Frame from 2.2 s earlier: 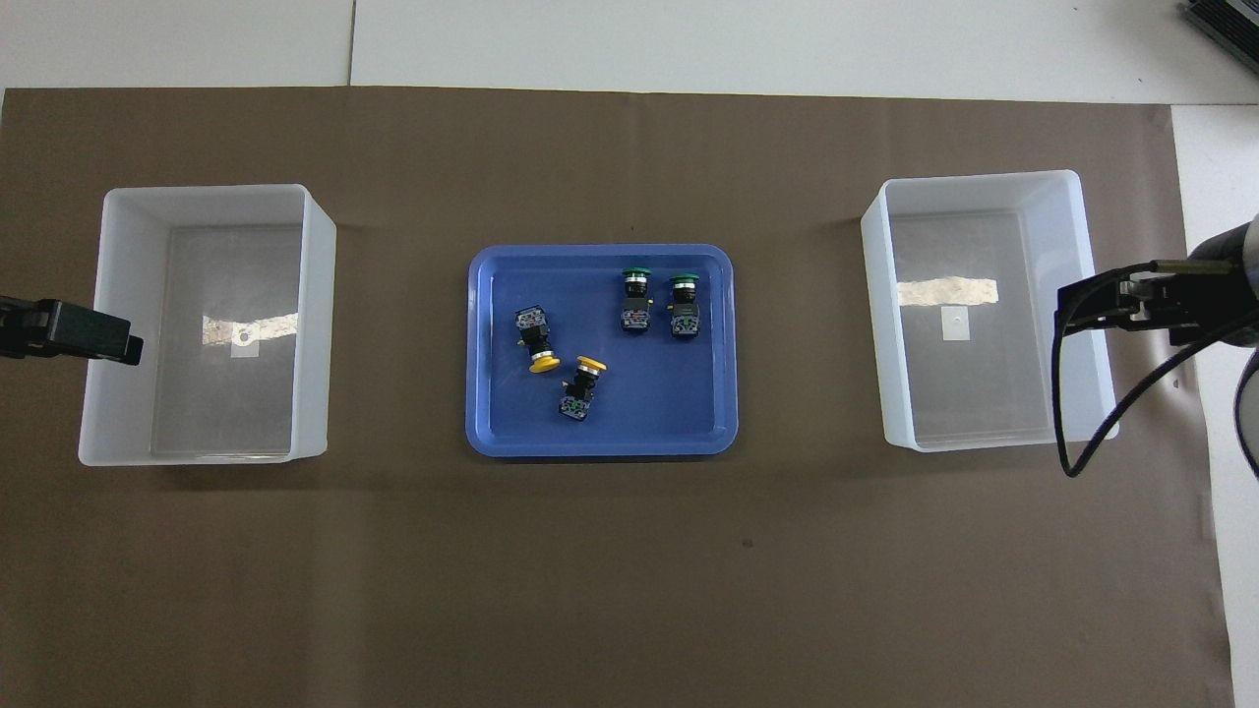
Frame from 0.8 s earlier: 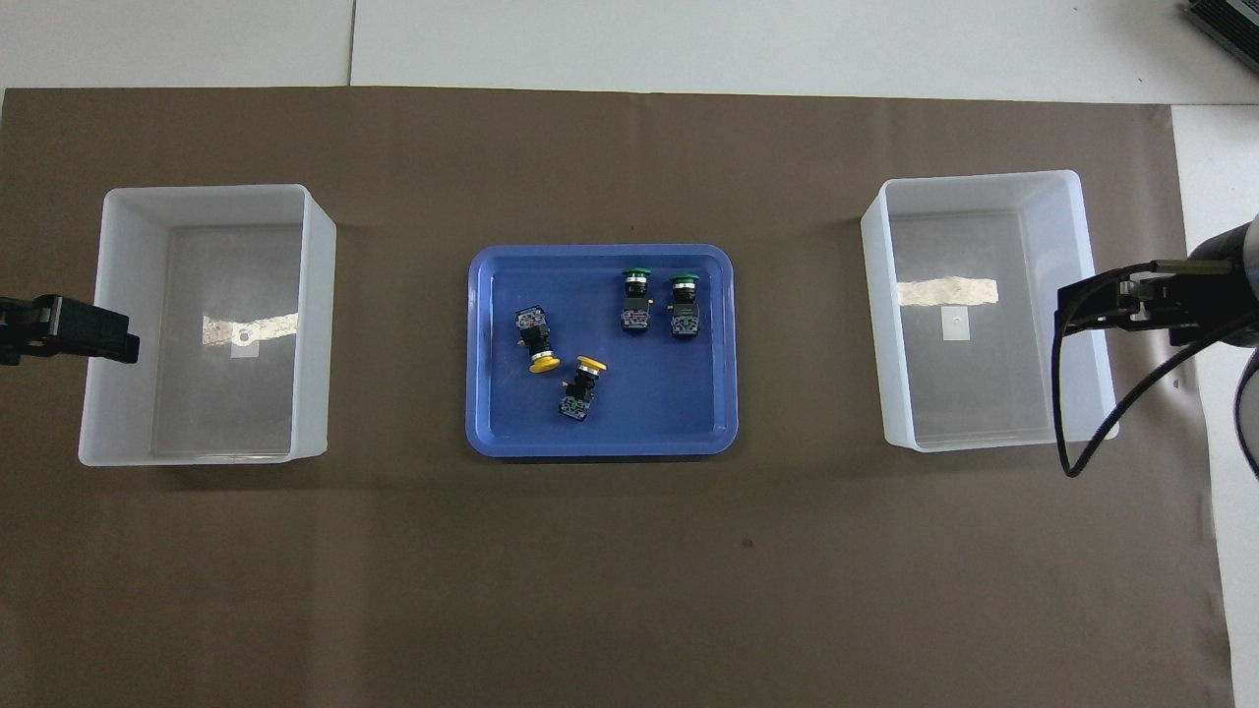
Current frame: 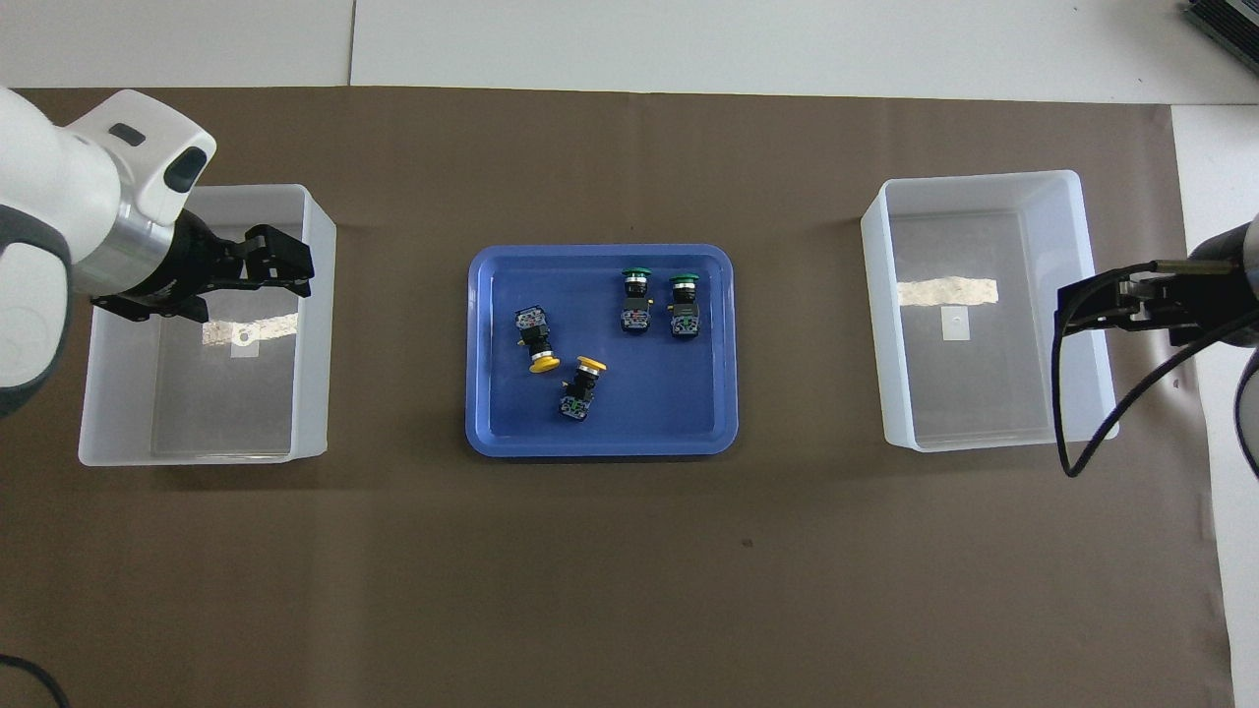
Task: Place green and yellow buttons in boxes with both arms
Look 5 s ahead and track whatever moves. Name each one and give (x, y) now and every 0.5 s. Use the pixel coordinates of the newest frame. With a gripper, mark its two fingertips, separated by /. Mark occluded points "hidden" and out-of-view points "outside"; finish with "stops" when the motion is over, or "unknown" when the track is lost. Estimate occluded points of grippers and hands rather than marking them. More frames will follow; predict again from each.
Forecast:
yellow button: (535, 338) (535, 338) (535, 338) (535, 338) (535, 338) (540, 337) (531, 323) (406, 299) (246, 297) (201, 329) (212, 344)
robot's left gripper: (308, 282)/(213, 307) (433, 258)/(363, 301) (552, 286)/(493, 327) (557, 293)/(500, 332) (562, 298)/(506, 336) (563, 320)/(521, 348) (548, 317)/(520, 335) (428, 274)/(394, 294) (244, 281)/(205, 294) (218, 326)/(182, 334) (227, 334)/(191, 342)
robot's right gripper: (1173, 332)/(1064, 324) (1173, 332)/(1064, 324) (1173, 332)/(1064, 324) (1173, 332)/(1064, 324) (1173, 332)/(1064, 324) (1173, 332)/(1064, 324) (1173, 332)/(1064, 324) (1173, 332)/(1064, 324) (1173, 332)/(1064, 324) (1194, 343)/(1086, 330) (1041, 296)/(942, 293)

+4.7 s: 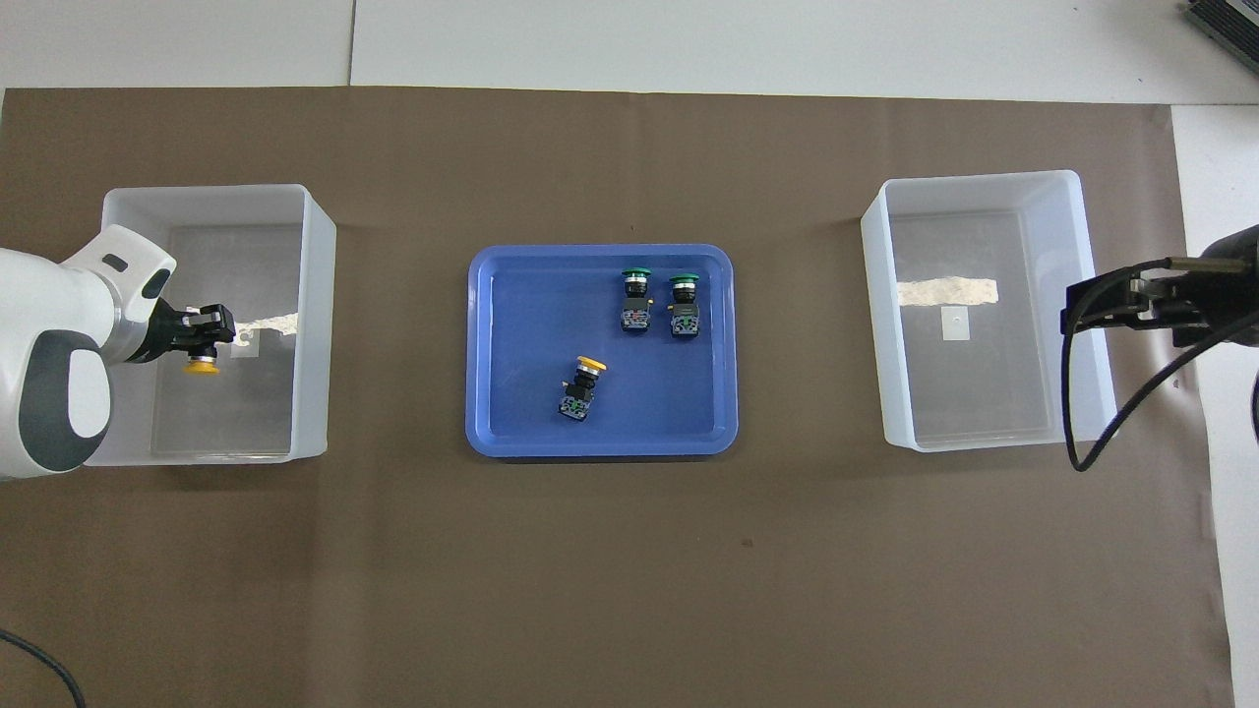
yellow button: (205, 344) (217, 344) (232, 344) stops
green button: (683, 305) (683, 305) (683, 305) (683, 305) (683, 305) (700, 287) (809, 242) (939, 247) (964, 270) (951, 269) (940, 267)
robot's left gripper: (222, 331)/(187, 339) (229, 333)/(187, 342) (231, 321)/(156, 337) (213, 293)/(129, 306) (292, 287)/(205, 291) (420, 306)/(338, 293) (515, 328)/(439, 304) (599, 372)/(534, 343) (615, 403)/(554, 372) (606, 411)/(560, 387) (582, 389)/(554, 377)
robot's right gripper: (1176, 334)/(1069, 323) (953, 288)/(860, 286) (799, 279)/(727, 278) (737, 294)/(681, 297) (705, 306)/(660, 310) (698, 301)/(669, 304) (827, 237)/(793, 235) (985, 246)/(950, 247) (981, 278)/(950, 282) (967, 271)/(937, 276) (976, 246)/(932, 254)

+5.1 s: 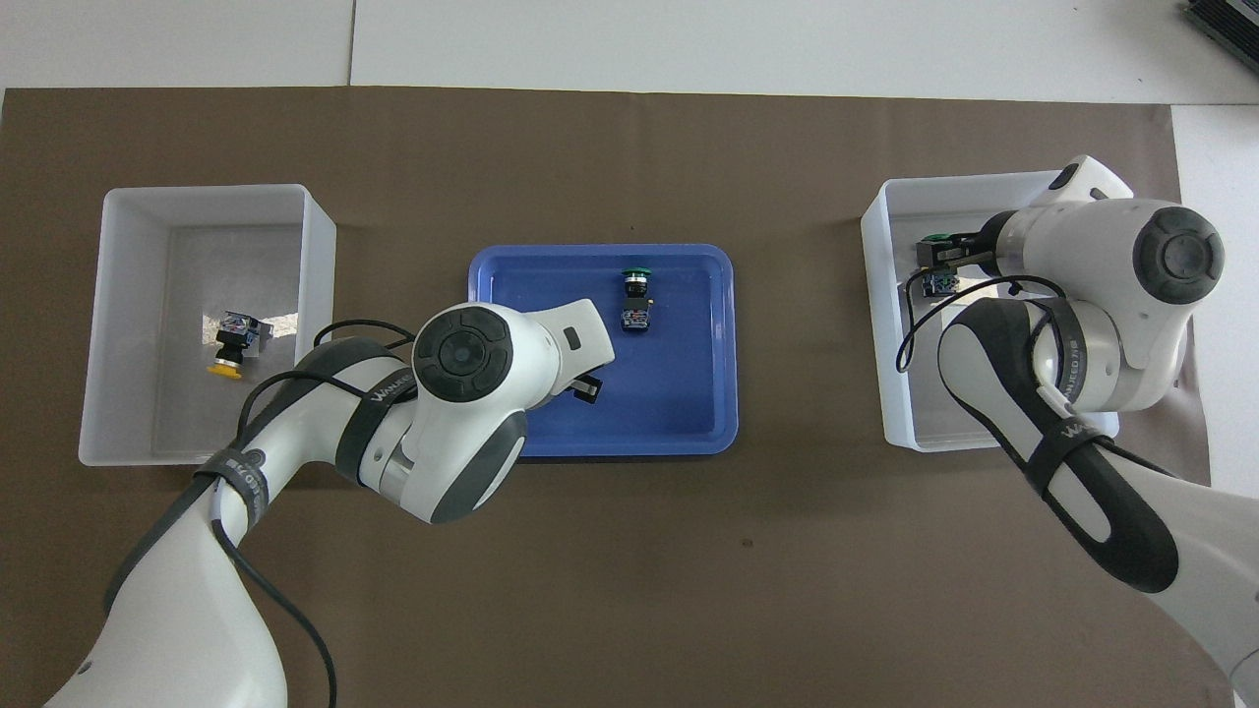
yellow button: hidden (420, 294) (230, 304) (197, 358) (233, 369) (258, 378) stops
green button: (635, 299) (635, 299) (635, 299) (635, 299) (635, 299) (636, 299) (643, 297) (740, 248) (891, 251) (985, 251) (970, 256)
robot's left gripper: (566, 373)/(537, 362) (426, 301)/(390, 298) (217, 295)/(180, 298) (214, 376)/(181, 378) (247, 378)/(206, 380) (244, 358)/(168, 361) (197, 334)/(110, 334) (201, 360)/(105, 353) (131, 349)/(21, 345) (144, 350)/(35, 345) (125, 352)/(11, 346)
robot's right gripper: (985, 234)/(929, 244) (994, 231)/(914, 238) (847, 249)/(770, 246) (726, 272)/(656, 271) (695, 278)/(628, 285) (668, 296)/(611, 307) (664, 301)/(633, 305) (768, 251)/(735, 250) (974, 241)/(938, 245) (1012, 256)/(981, 261) (992, 258)/(960, 262)

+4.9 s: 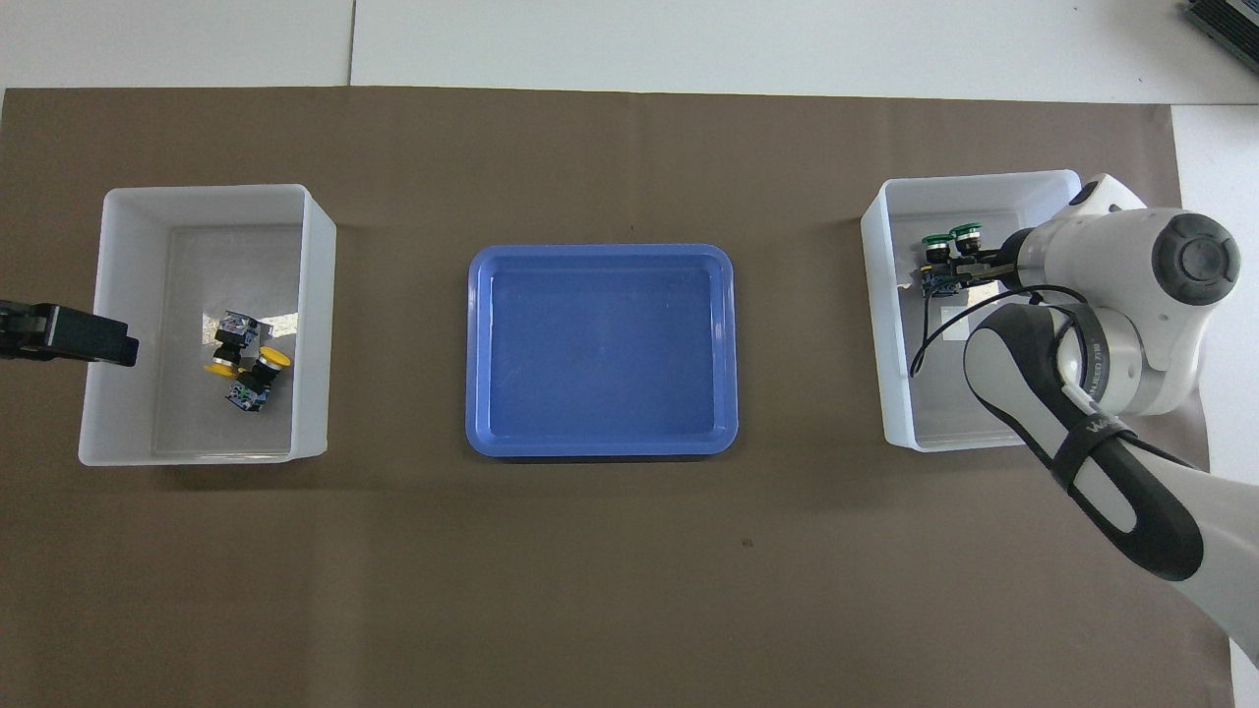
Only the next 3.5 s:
robot's right gripper: (989, 259)/(960, 263) (1023, 247)/(953, 257) (1086, 243)/(1002, 243) (1132, 288)/(1031, 287) (1168, 334)/(1061, 331) (1164, 326)/(1058, 323) (1152, 316)/(1048, 311) (1160, 315)/(1054, 312)

